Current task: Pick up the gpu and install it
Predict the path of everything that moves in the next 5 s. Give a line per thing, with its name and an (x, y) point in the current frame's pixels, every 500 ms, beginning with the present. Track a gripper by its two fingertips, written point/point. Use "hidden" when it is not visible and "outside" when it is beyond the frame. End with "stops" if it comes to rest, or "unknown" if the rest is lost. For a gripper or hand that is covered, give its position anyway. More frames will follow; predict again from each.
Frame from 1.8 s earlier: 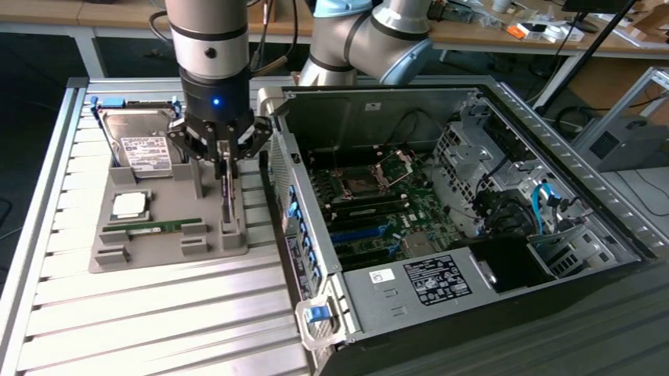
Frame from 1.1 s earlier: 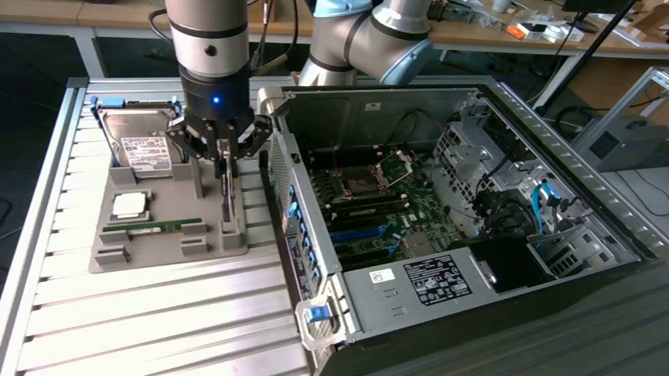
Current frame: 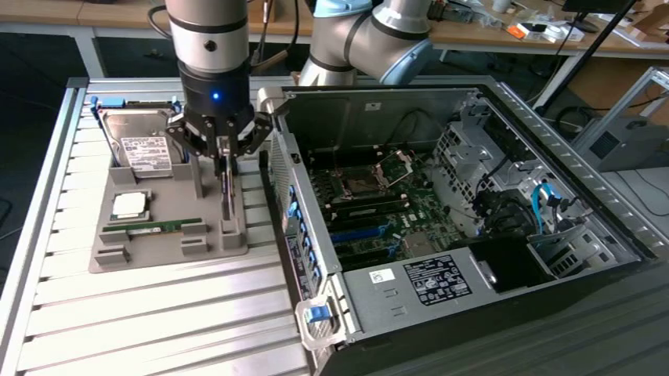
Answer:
graphics card: (226, 181) (226, 179) (226, 178) (226, 177) (226, 174) (225, 168) (225, 165) (225, 162) (225, 160) stops
gripper: (231, 170)/(219, 170) (231, 169)/(219, 169) (231, 167)/(219, 168) (231, 166)/(219, 167) (231, 164)/(219, 164) (231, 157)/(218, 158) (230, 153)/(218, 153) (230, 151)/(218, 152) stops

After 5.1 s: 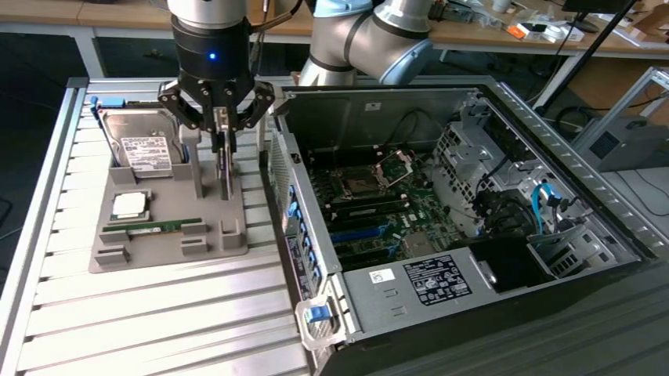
graphics card: (225, 157) (224, 155) (224, 153) (224, 151) (224, 150) (224, 149) (224, 147) (224, 146) stops
gripper: (230, 146)/(217, 147) (230, 145)/(217, 146) (230, 143)/(217, 144) (230, 142)/(217, 143) (230, 141)/(217, 141) (230, 139)/(217, 140) (230, 138)/(217, 138) stops

